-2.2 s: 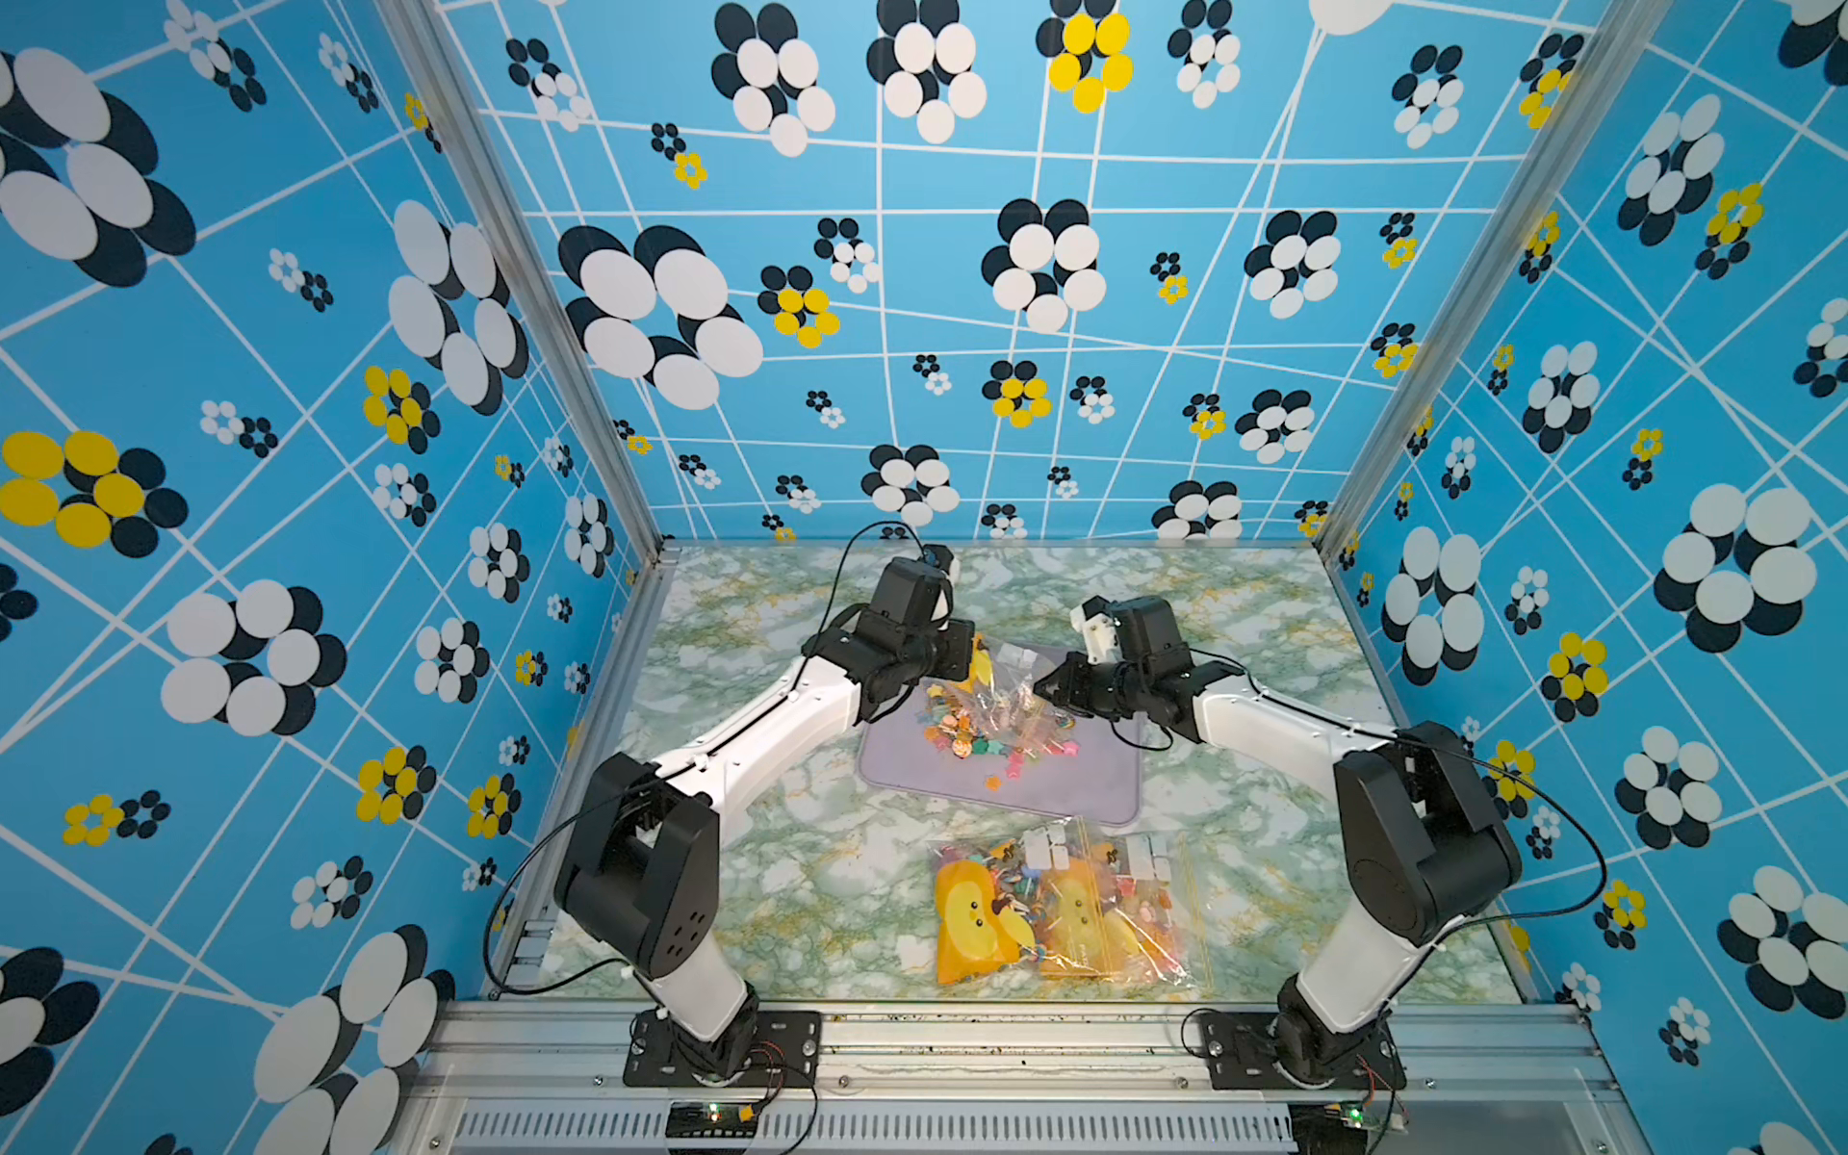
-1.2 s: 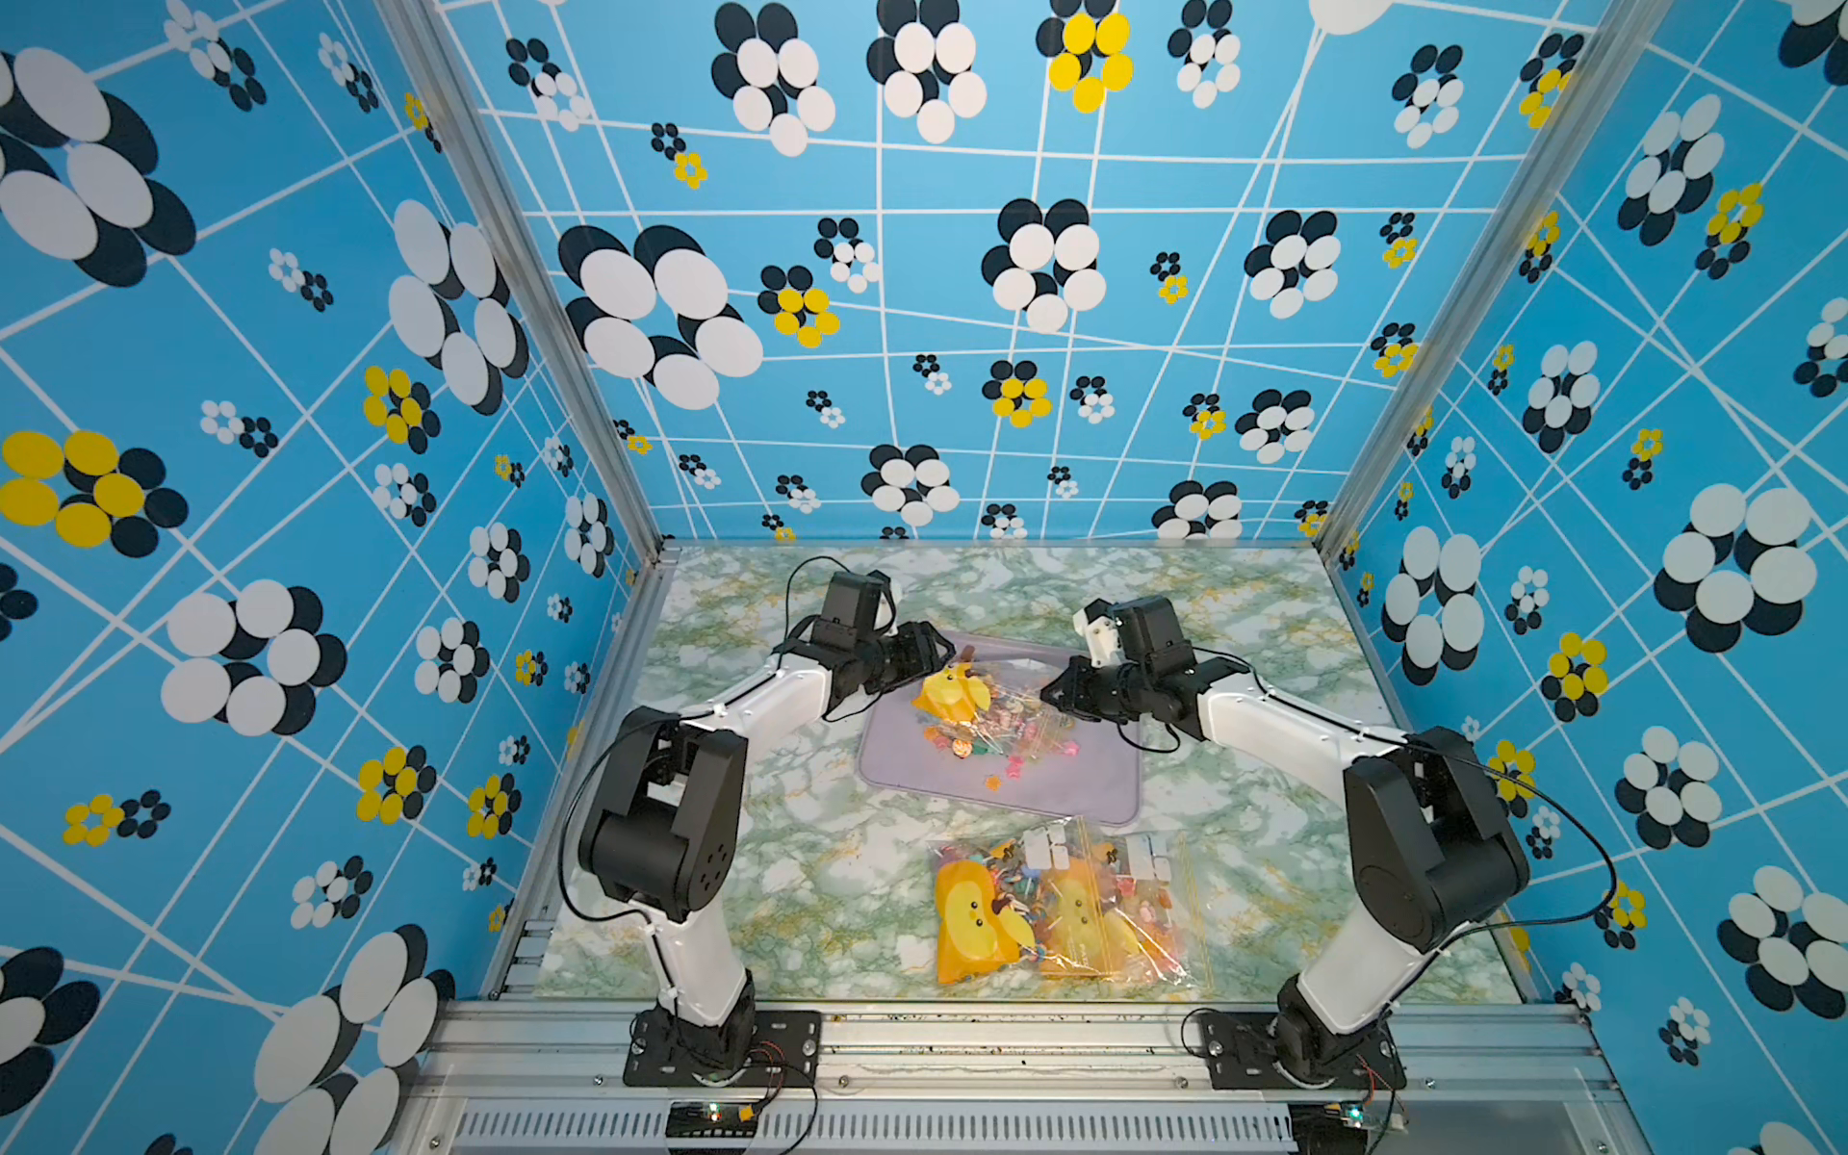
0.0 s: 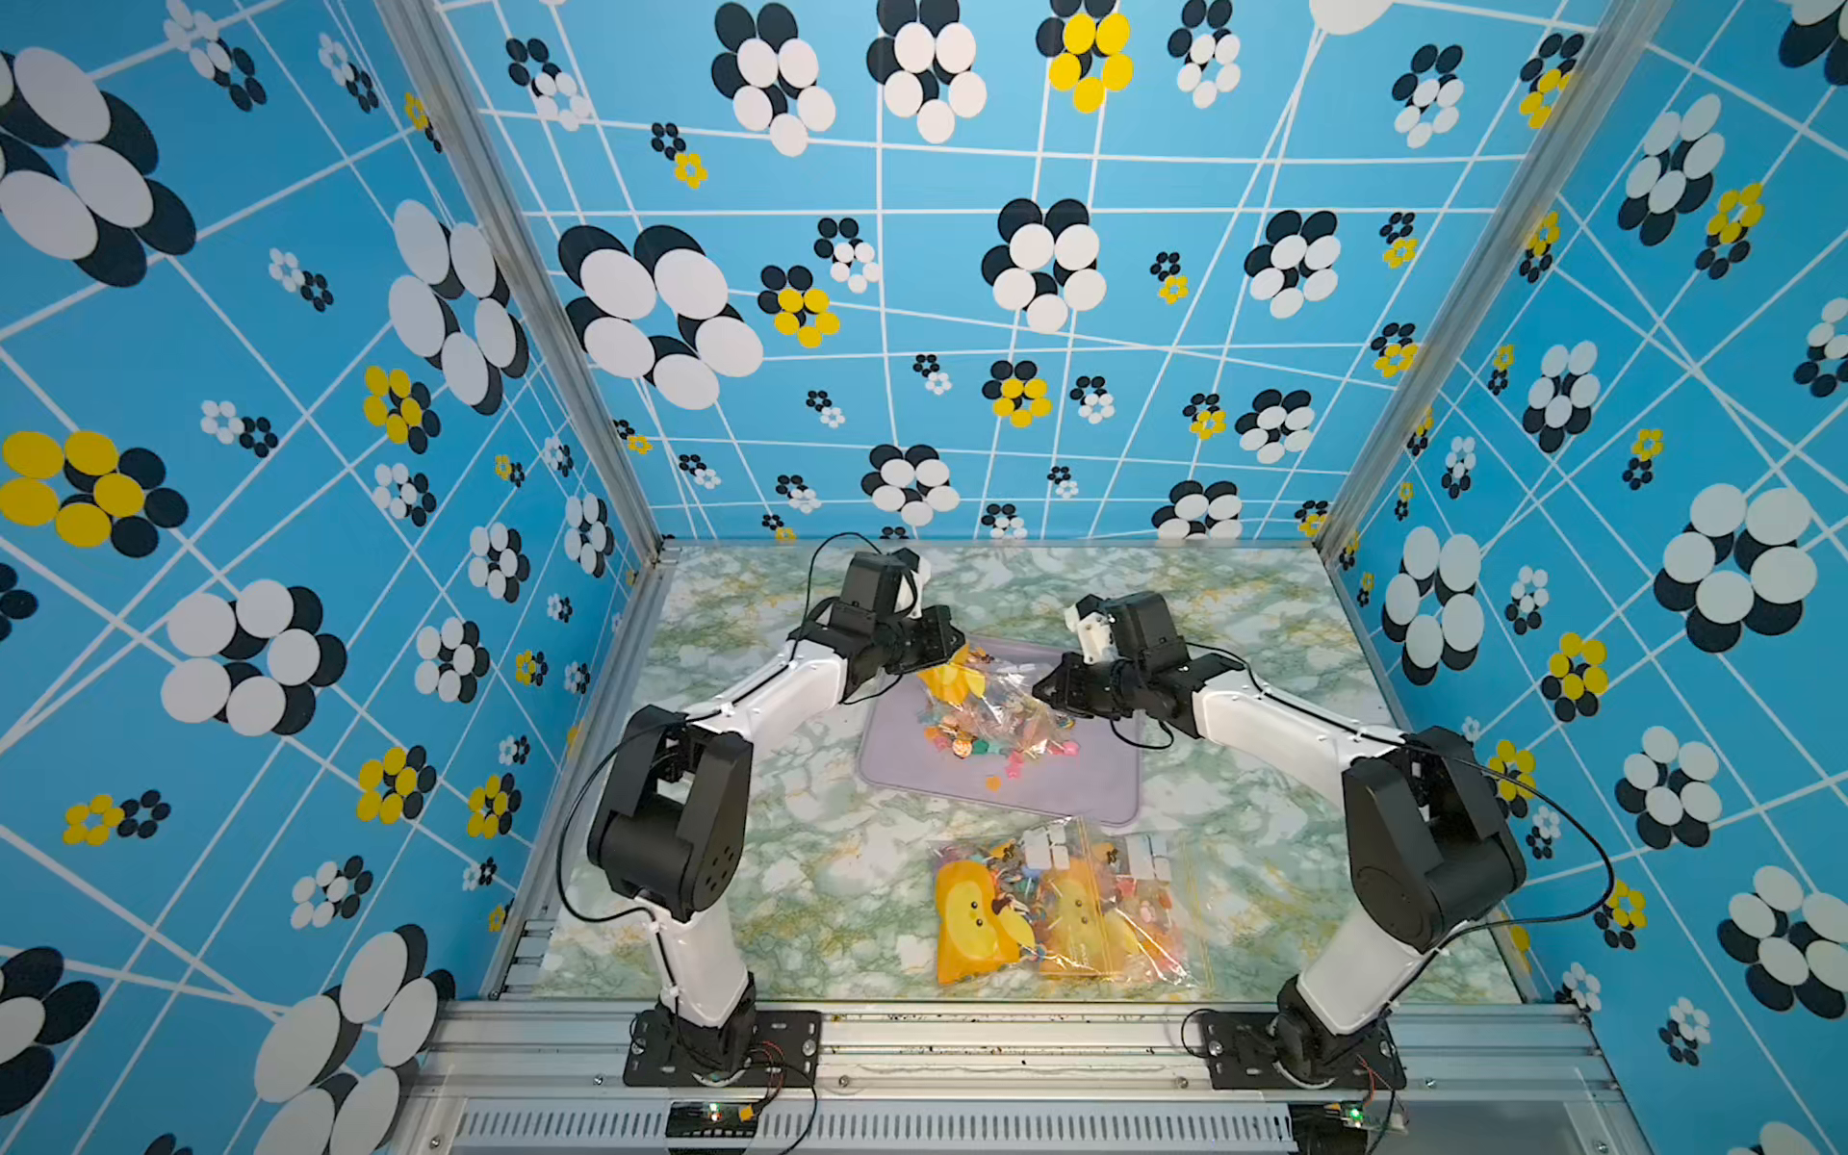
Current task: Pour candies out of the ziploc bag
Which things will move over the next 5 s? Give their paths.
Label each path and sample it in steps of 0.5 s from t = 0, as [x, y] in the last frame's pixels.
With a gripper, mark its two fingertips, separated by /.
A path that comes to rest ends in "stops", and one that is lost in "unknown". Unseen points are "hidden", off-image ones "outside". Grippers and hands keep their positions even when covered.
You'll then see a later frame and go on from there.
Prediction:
ziploc bag with yellow duck print: [979, 690] [975, 692] [970, 687] [964, 682] [962, 683] [960, 684] [954, 679] [952, 675] [969, 681] [1037, 636] [1130, 612]
robot's left gripper: [962, 639]/[963, 639] [971, 636]/[973, 636] [969, 622]/[970, 622] [977, 611]/[978, 611] [971, 607]/[993, 609] [946, 621]/[978, 626] [944, 616]/[946, 616] [903, 592]/[920, 593] [885, 602]/[929, 602] stops
robot's right gripper: [1034, 692]/[1035, 692] [1021, 699]/[1022, 699] [1009, 688]/[1010, 688] [1003, 678]/[1003, 679] [1001, 683]/[1002, 683] [1000, 682]/[1001, 683] [997, 660]/[998, 661] [1001, 662]/[1002, 663] [1001, 665]/[1002, 665] [1060, 618]/[1060, 618] [1108, 628]/[1109, 628]

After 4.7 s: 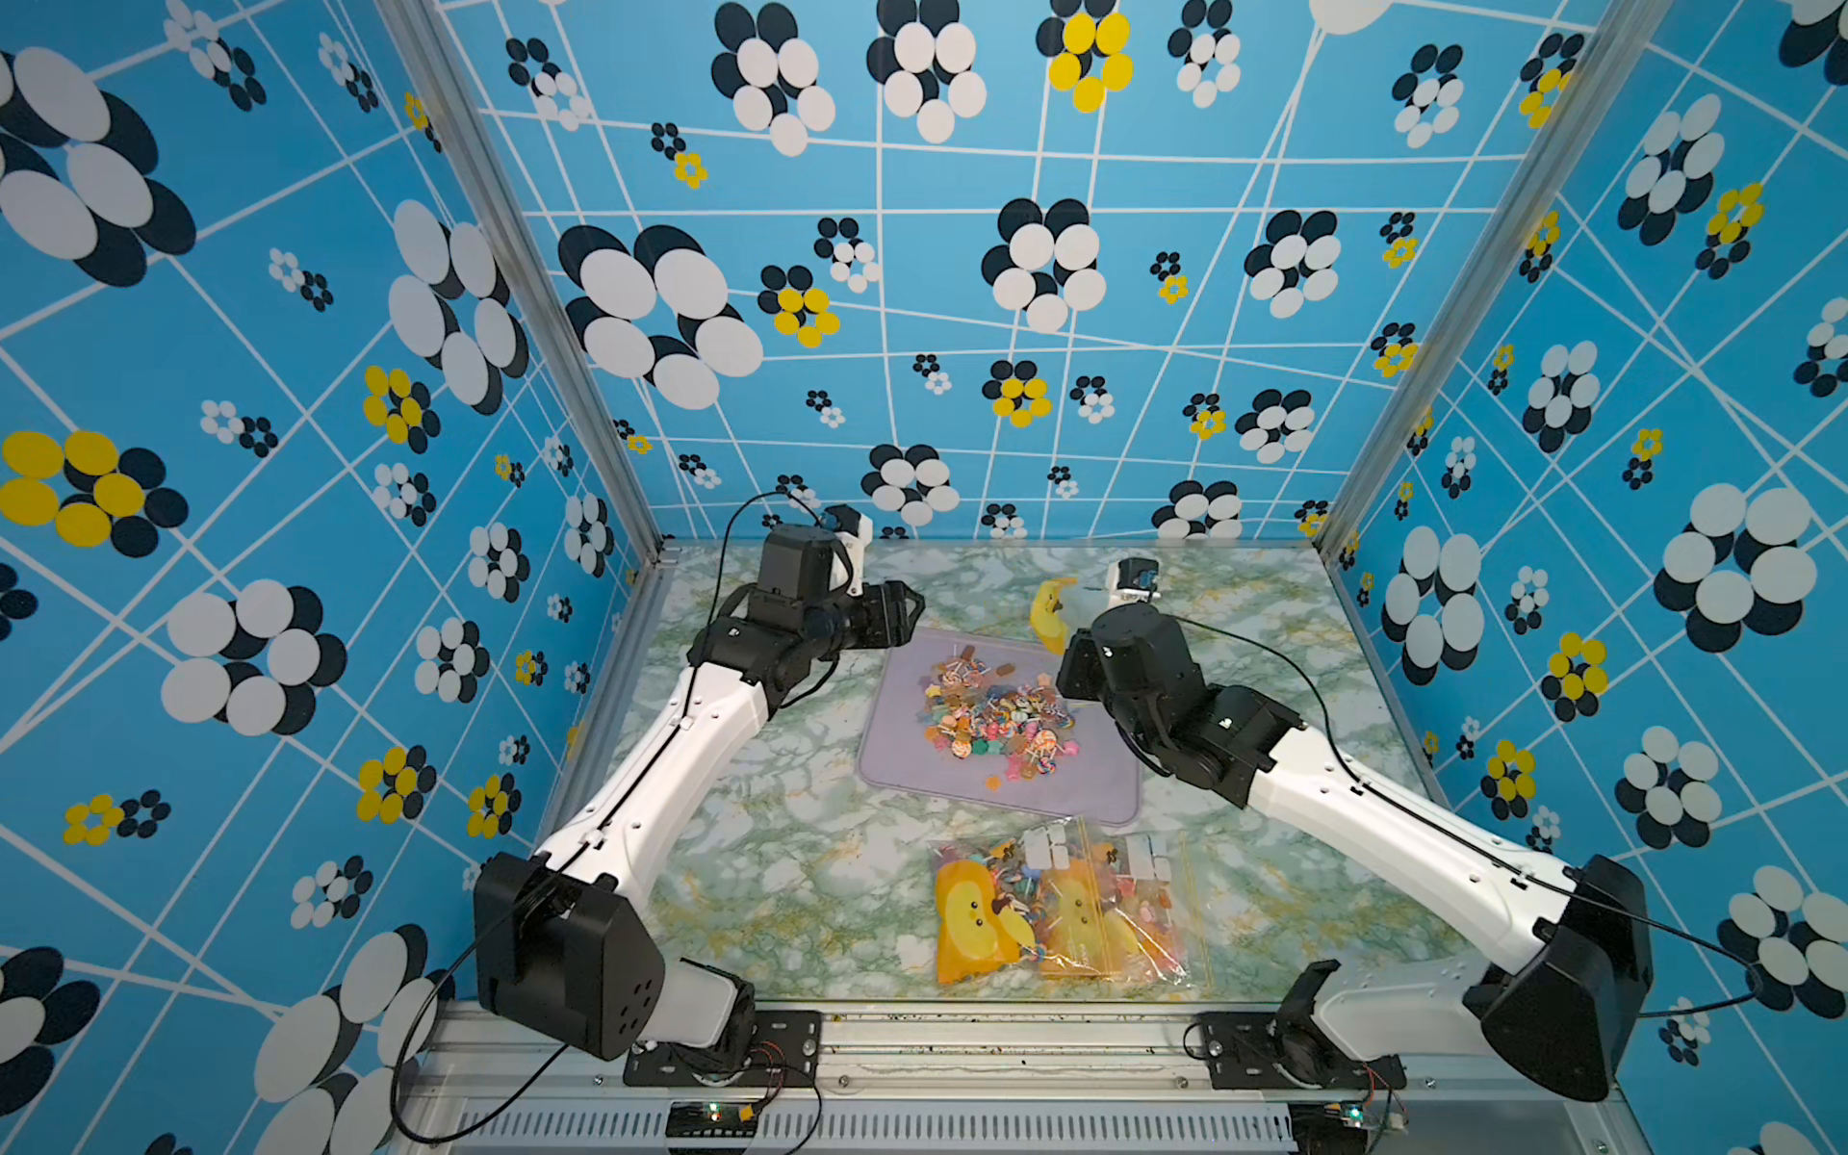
ziploc bag with yellow duck print: [1074, 615] [1179, 609] [1253, 646] [1272, 673] stops
robot's left gripper: [879, 605]/[923, 602] [875, 631]/[918, 627] [867, 662]/[908, 656] [855, 679]/[896, 670] [845, 699]/[881, 690] [850, 710]/[881, 702] [855, 724]/[877, 719] [860, 730]/[866, 729] [867, 730]/[870, 729] [871, 730]/[882, 728] [863, 683]/[895, 675]
robot's right gripper: [1080, 634]/[1081, 634] [1166, 619]/[1168, 620] [1311, 660]/[1312, 661] [1278, 720]/[1329, 771] [1237, 693]/[1300, 727] [1138, 768]/[1163, 774] [1128, 775]/[1141, 779] [1128, 765]/[1131, 766] [1131, 733]/[1134, 733] [1130, 721]/[1145, 724] [1130, 675]/[1174, 687]

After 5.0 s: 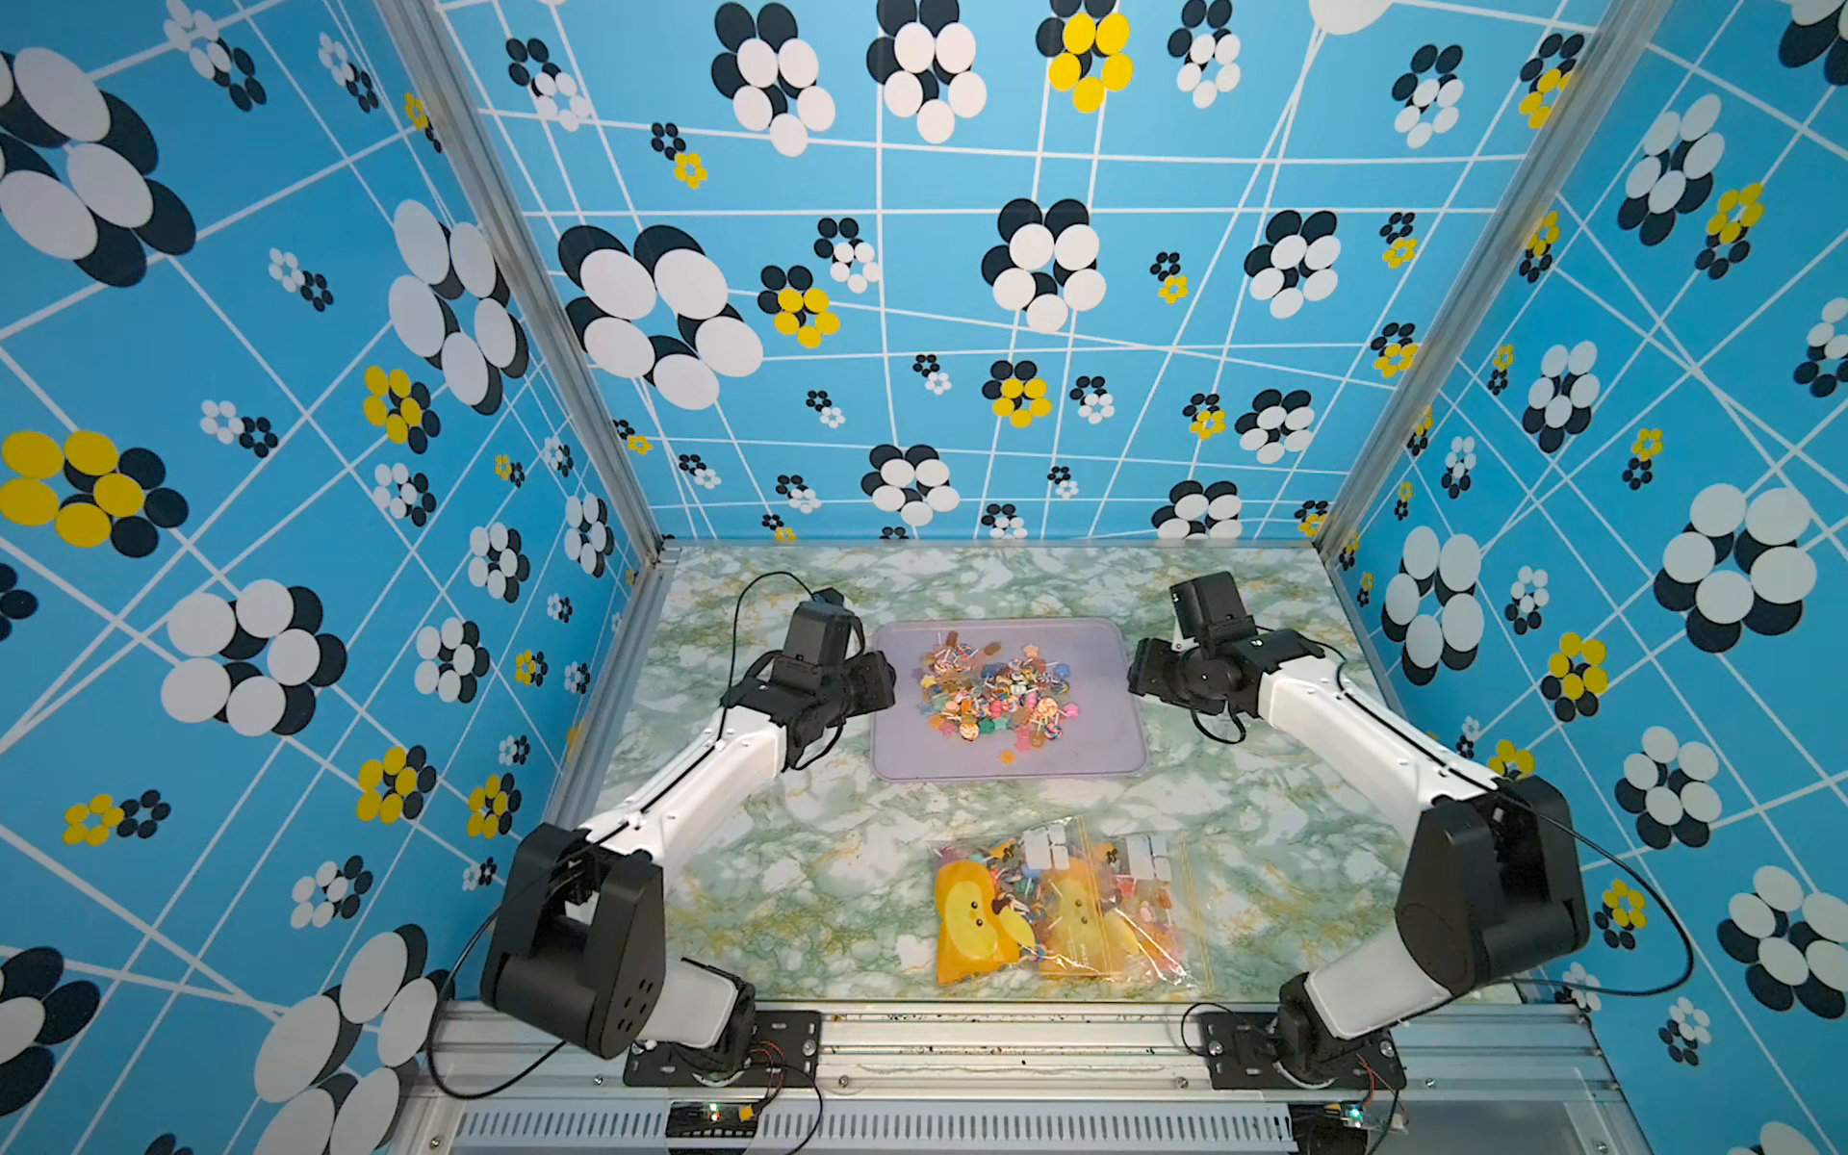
ziploc bag with yellow duck print: [990, 907] [990, 907] [990, 907] [992, 907] [991, 893] [986, 871] [982, 849] stops
robot's left gripper: [863, 683]/[895, 675] [890, 773]/[928, 769] [906, 841]/[945, 836] [921, 859]/[957, 853] [943, 869]/[962, 864] [945, 853]/[950, 851] [928, 788]/[953, 780] [937, 778]/[973, 778] [979, 816]/[1015, 824] [1055, 840]/[1094, 859] [1057, 859]/[1093, 876]
robot's right gripper: [1130, 675]/[1174, 687] [1110, 758]/[1155, 764] [1112, 811]/[1159, 817] [1106, 852]/[1141, 857] [1092, 863]/[1096, 863] [1082, 853]/[1083, 853] [1070, 828]/[1071, 828] [1065, 826]/[1079, 828] [1099, 819]/[1122, 822] [1116, 828]/[1138, 831] [1121, 828]/[1143, 832]

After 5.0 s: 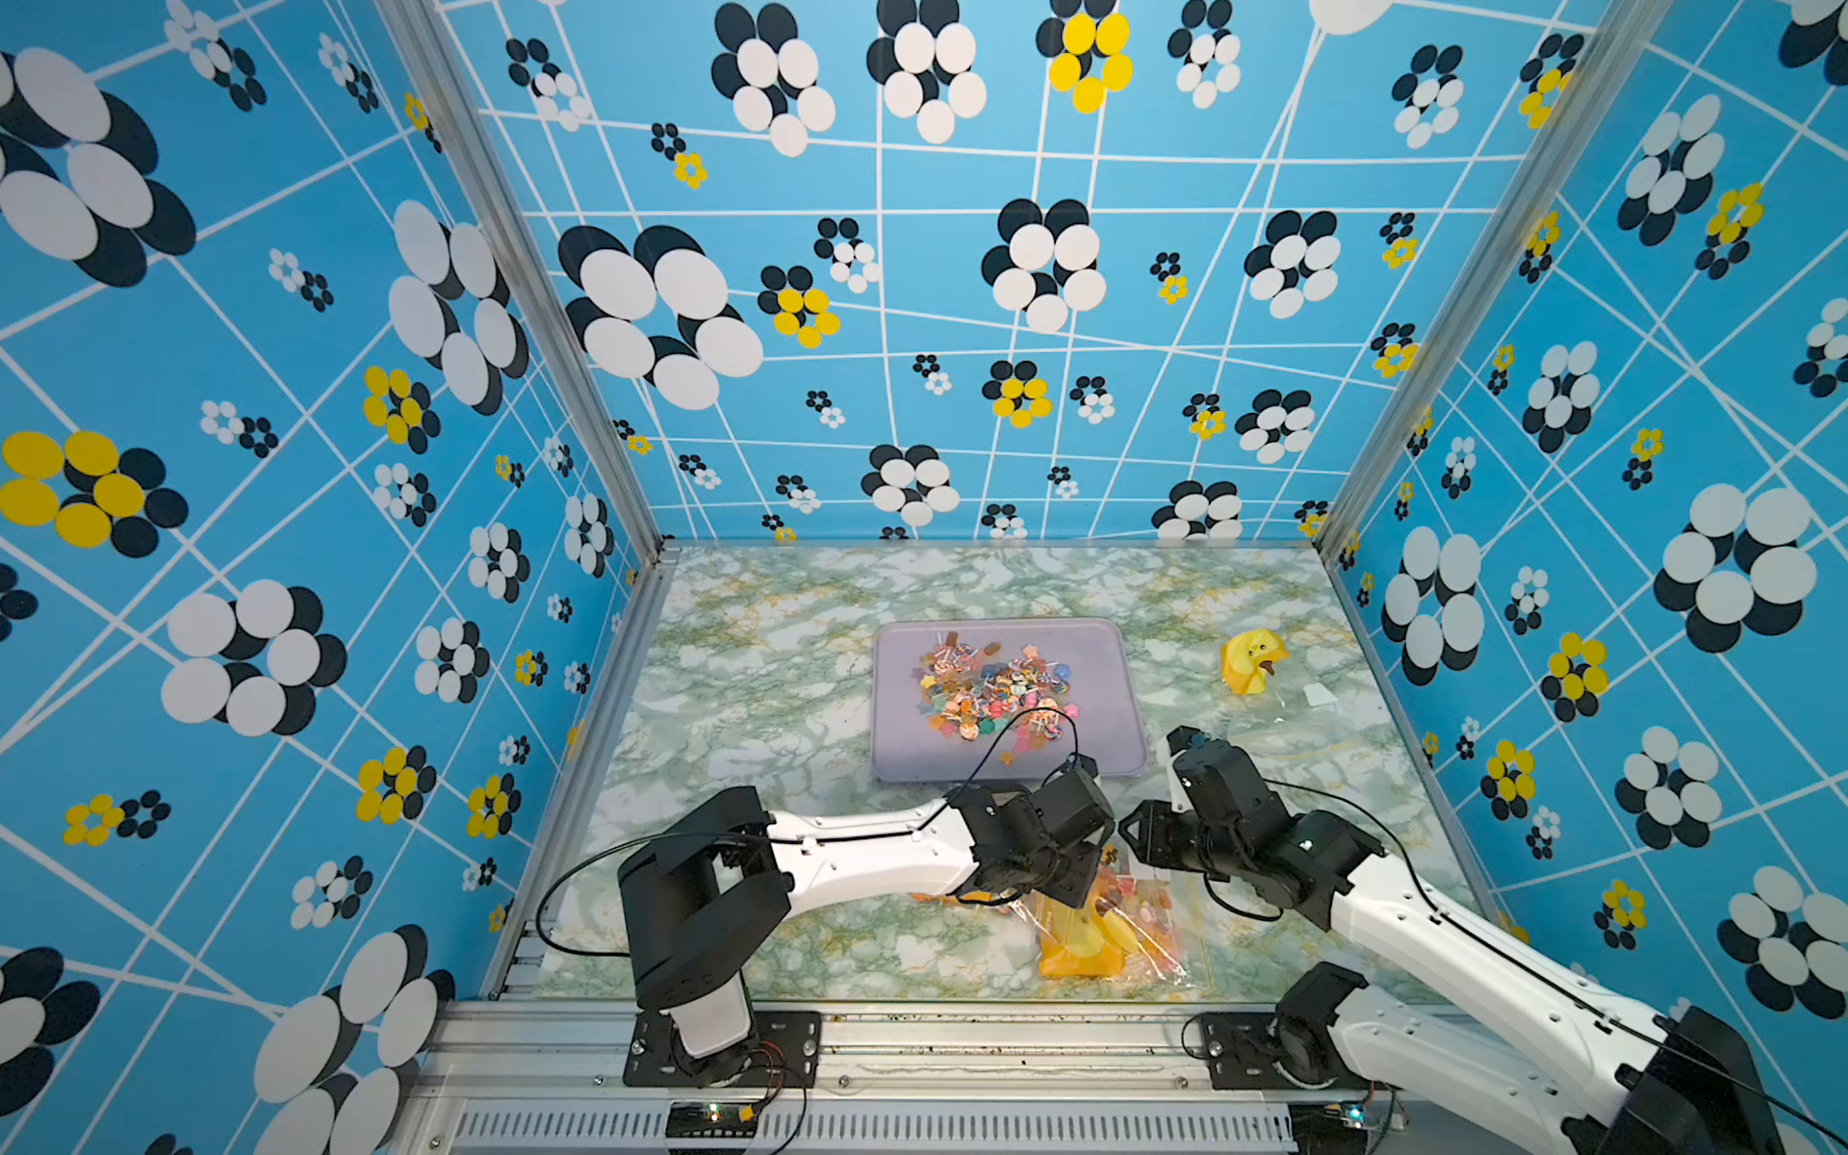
robot's left gripper: [1057, 859]/[1093, 876] [1061, 863]/[1072, 868] [1056, 856]/[1058, 857] [1040, 838]/[1044, 840] [1061, 849]/[1099, 870] stops

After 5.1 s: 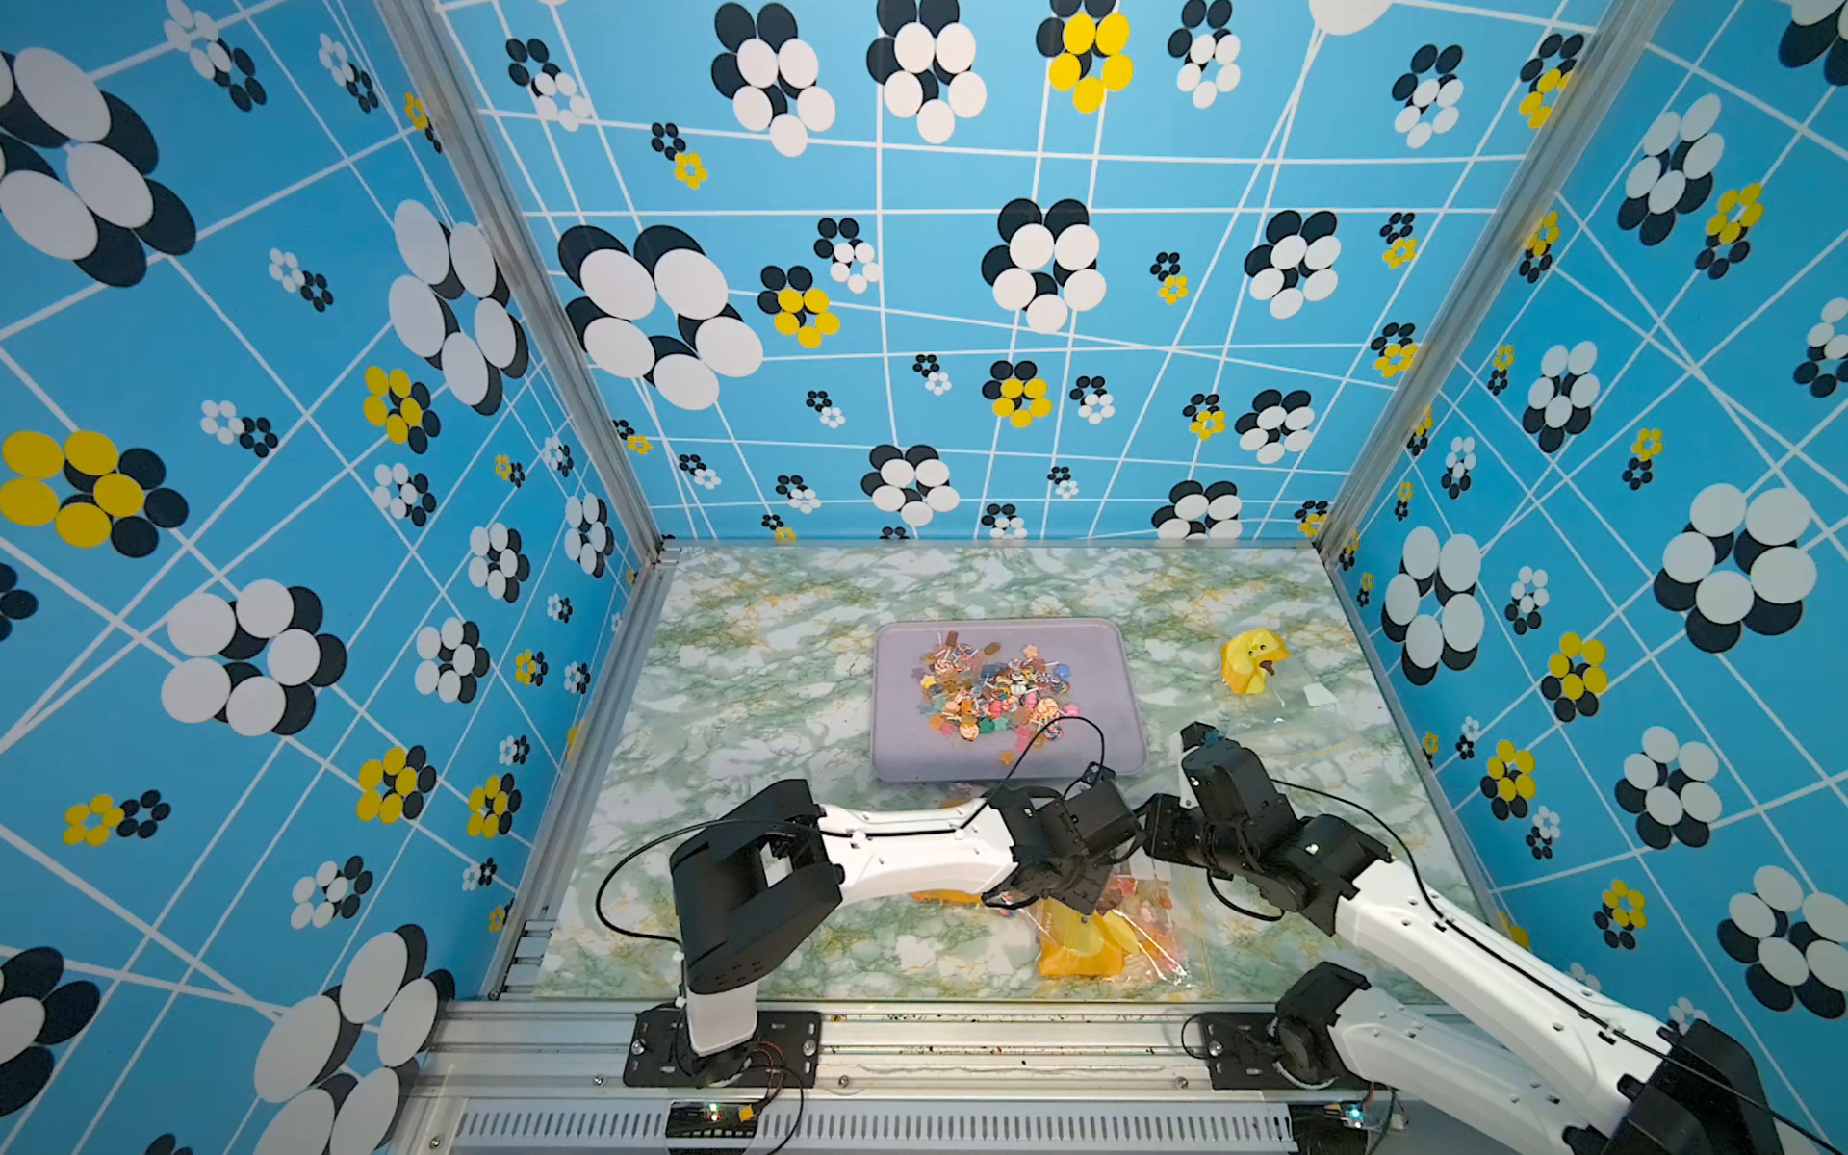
robot's right gripper: [1131, 819]/[1149, 823] [1132, 819]/[1149, 822] [1133, 814]/[1150, 818] [1136, 810]/[1153, 814] [1137, 809]/[1153, 813] [1126, 810]/[1143, 814] [1107, 834]/[1122, 838] [1090, 850]/[1105, 854] [1082, 854]/[1085, 855] stops

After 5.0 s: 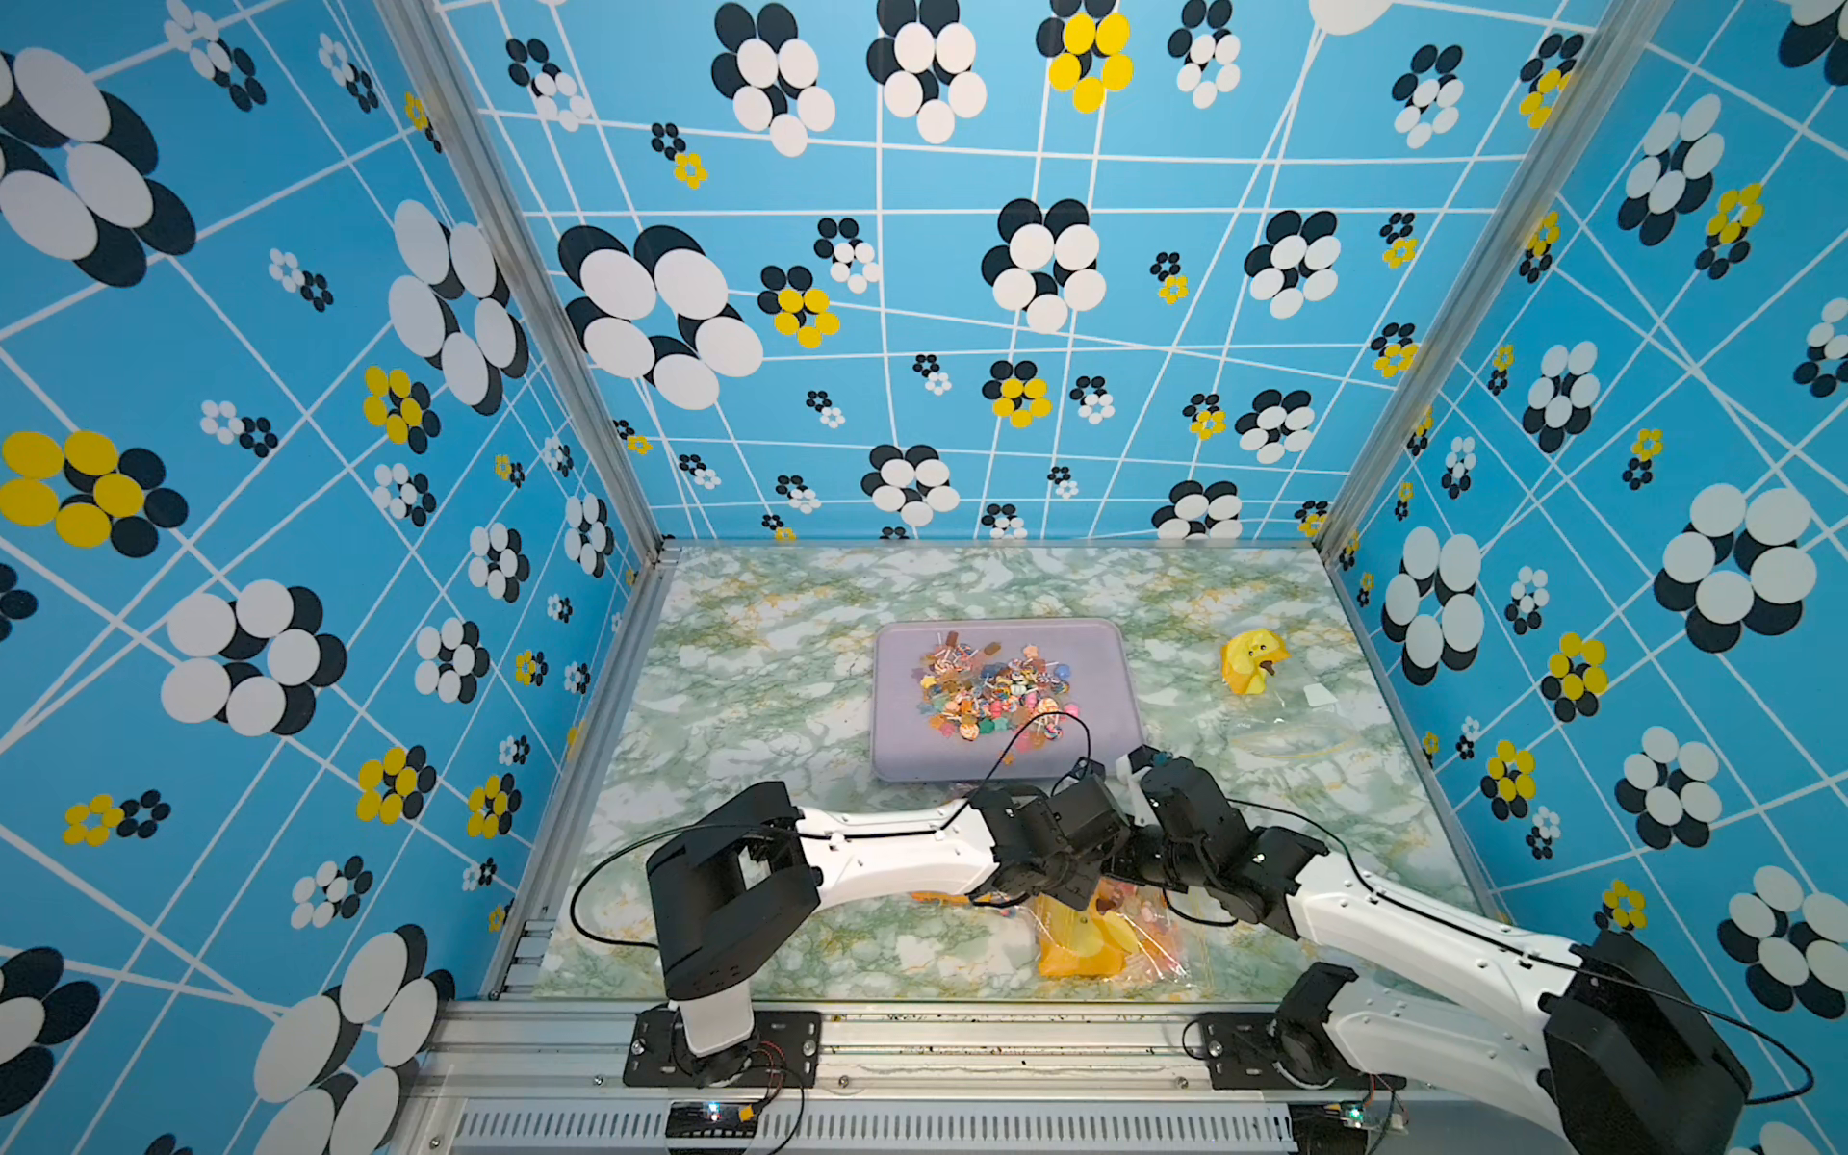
robot's left gripper: [1066, 863]/[1083, 871] [1064, 863]/[1066, 864] [1075, 852]/[1085, 857] [1076, 858]/[1089, 865] [1057, 852]/[1071, 858] [1065, 854]/[1080, 860] [1064, 855]/[1078, 861] [1072, 857]/[1075, 858] [1050, 848]/[1052, 849] [1024, 822]/[1025, 823] [1000, 788]/[1002, 789]

